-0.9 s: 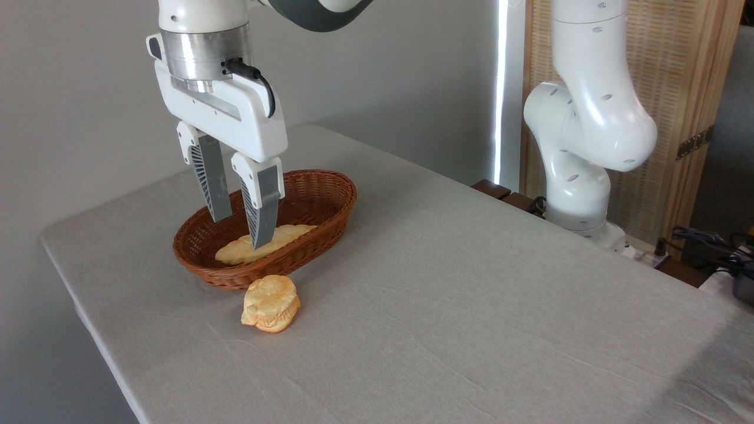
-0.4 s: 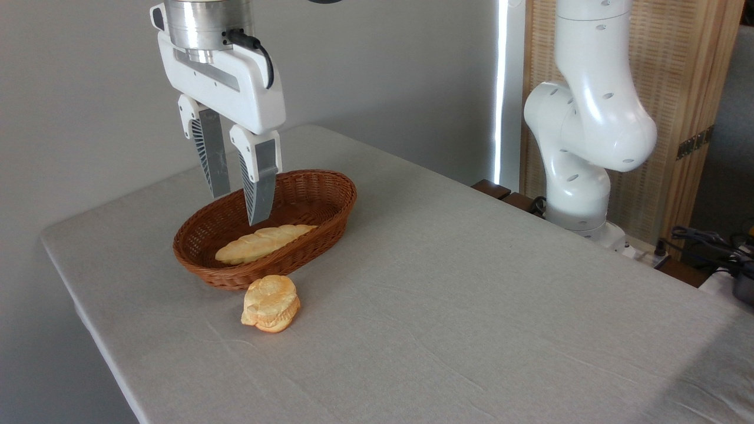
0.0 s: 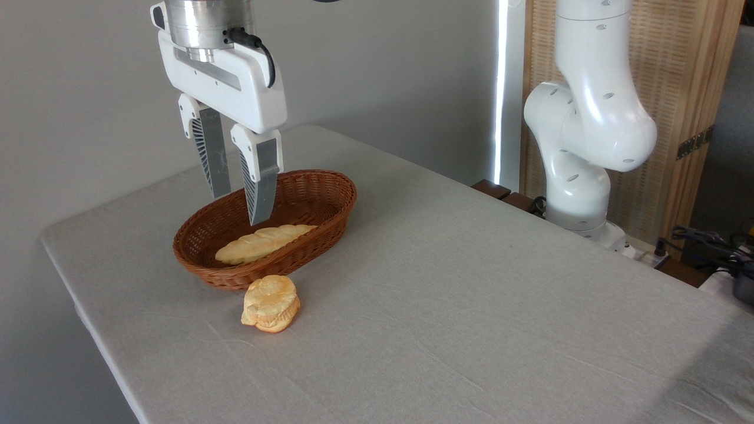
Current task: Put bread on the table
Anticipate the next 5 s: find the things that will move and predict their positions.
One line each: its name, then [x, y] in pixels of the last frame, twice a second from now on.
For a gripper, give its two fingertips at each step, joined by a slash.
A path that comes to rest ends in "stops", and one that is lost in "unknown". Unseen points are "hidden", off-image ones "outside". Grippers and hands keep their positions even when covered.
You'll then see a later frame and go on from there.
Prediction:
long braided bread: [264, 244] [264, 244] [264, 244] [264, 244] [264, 244] [265, 244] [265, 238] [264, 235] [262, 233] [282, 242] [302, 250]
robot gripper: [223, 197]/[258, 224] [231, 193]/[270, 220] [249, 187]/[290, 214] [244, 167]/[274, 194] [257, 199]/[283, 227] [266, 228]/[284, 251] [266, 238]/[277, 253] [265, 237]/[275, 251] [264, 237]/[271, 249] [281, 239]/[293, 253] [298, 242]/[315, 257]

